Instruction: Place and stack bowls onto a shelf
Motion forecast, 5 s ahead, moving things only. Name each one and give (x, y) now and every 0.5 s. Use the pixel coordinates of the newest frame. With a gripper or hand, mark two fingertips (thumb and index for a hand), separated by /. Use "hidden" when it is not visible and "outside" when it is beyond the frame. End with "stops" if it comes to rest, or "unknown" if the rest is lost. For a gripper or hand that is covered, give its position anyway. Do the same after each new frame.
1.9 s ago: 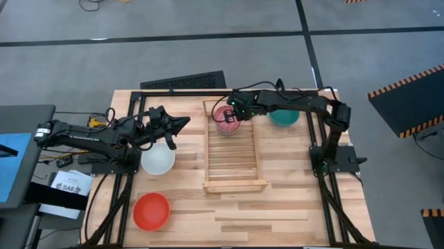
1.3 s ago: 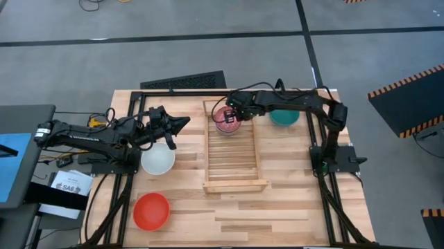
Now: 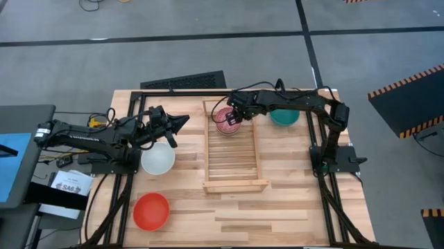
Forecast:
robot's left gripper: (189, 116)/(189, 116) (189, 117)/(189, 117) (189, 115)/(189, 115) (189, 116)/(189, 116) (189, 116)/(189, 116) (188, 115)/(188, 115) (189, 117)/(189, 117) (180, 120)/(183, 124) (157, 138)/(164, 145) (157, 140)/(162, 147) (159, 146)/(161, 149)
robot's right gripper: (237, 118)/(244, 115) (245, 112)/(252, 108) (240, 114)/(241, 114) (237, 116)/(237, 116) (239, 116)/(239, 116) (247, 112)/(247, 112) (251, 116)/(251, 116) (251, 116)/(251, 115) (250, 117)/(250, 116) stops

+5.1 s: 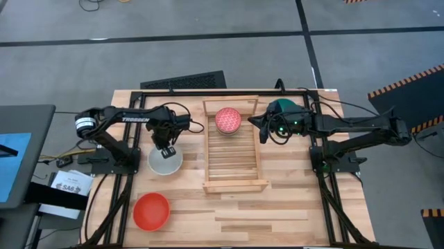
white bowl: (165, 159) (187, 153) (210, 157) (232, 165) (234, 163) (235, 158) stops
robot's left gripper: (159, 147)/(160, 148) (179, 136)/(179, 136) (213, 142)/(213, 142) (222, 154)/(222, 154) (223, 153)/(223, 153) (222, 149)/(224, 151) (217, 143)/(222, 149) (206, 127)/(211, 135) (201, 134)/(204, 142) (189, 128)/(192, 135) (189, 128)/(192, 135)
robot's right gripper: (248, 119)/(248, 119) (249, 118)/(250, 118) (260, 108)/(261, 107) (260, 110)/(261, 110) (260, 114)/(260, 113) stops

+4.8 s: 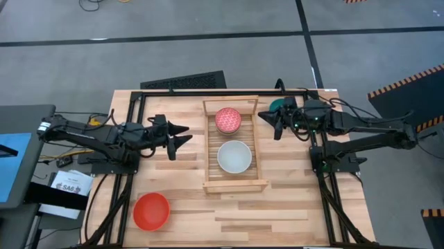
green bowl: (284, 112) (284, 112) (284, 112) (288, 113) (293, 114) (268, 128) (236, 145) (234, 147) (232, 152) stops
robot's right gripper: (258, 114)/(259, 113) (265, 114)/(268, 110) (278, 124)/(285, 118) (278, 128)/(285, 122) (284, 125)/(284, 125) (276, 124)/(276, 123) (248, 162)/(248, 161) (250, 158)/(250, 158) (250, 157)/(250, 157) (249, 160)/(247, 159) (251, 158)/(246, 156)

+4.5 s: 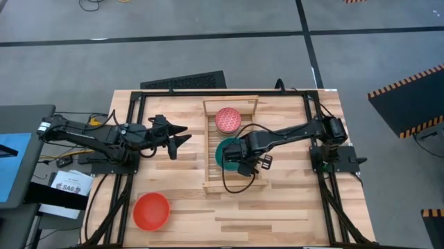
robot's left gripper: (188, 128)/(191, 135) (188, 128)/(191, 134) (188, 130)/(191, 137) (193, 139)/(193, 147) (195, 141)/(195, 150) (194, 138)/(195, 147) (194, 137)/(195, 146) (186, 143)/(187, 152) (163, 182)/(160, 192) (162, 191)/(158, 201) (159, 195)/(157, 200)
robot's right gripper: (249, 160)/(247, 159) (251, 158)/(246, 156) (256, 153)/(256, 153) (252, 150)/(252, 150) (241, 137)/(242, 137) (241, 137)/(241, 136) (242, 137)/(242, 134) (242, 140)/(244, 134) (245, 143)/(247, 137) stops

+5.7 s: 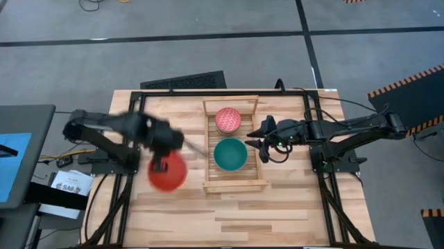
red bowl: (167, 171) (213, 140) (225, 150) (229, 152) stops
passerby's hand: outside outside outside outside outside outside outside outside (47, 57)/(45, 64) (125, 51)/(120, 58) (294, 32)/(291, 38)
robot's left gripper: (168, 154)/(168, 154) (204, 126)/(204, 126) (221, 138)/(221, 138) (222, 138)/(222, 138) (224, 141)/(224, 141) (224, 140)/(225, 142) (225, 135)/(228, 141) (224, 131)/(225, 133) (220, 141)/(220, 141) (214, 141)/(214, 141) (190, 143)/(190, 143)
robot's right gripper: (245, 142)/(247, 136) (255, 128)/(256, 121) (258, 131)/(259, 124) (254, 133)/(255, 127) (254, 133)/(256, 127) (254, 133)/(256, 127) (254, 133)/(255, 127) (254, 133)/(255, 126) (252, 131)/(253, 125) (251, 128)/(252, 122) (252, 129)/(252, 128)

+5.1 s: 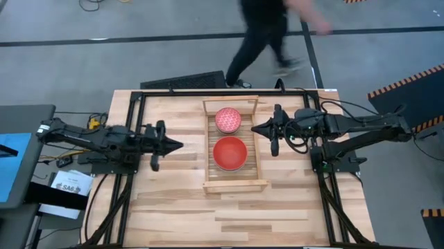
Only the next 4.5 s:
passerby's hand: (331, 28)/(327, 34) (359, 24)/(353, 30) outside outside outside outside outside outside outside outside
robot's left gripper: (184, 144)/(184, 144) (164, 141)/(164, 141) (166, 146)/(166, 146) (172, 149)/(172, 149) (174, 154)/(174, 154) stops
robot's right gripper: (252, 129)/(252, 129) (252, 131)/(252, 131) (252, 131)/(252, 131) (252, 131)/(252, 131) (253, 137)/(253, 136) (274, 157)/(273, 157) (275, 148)/(275, 148) stops

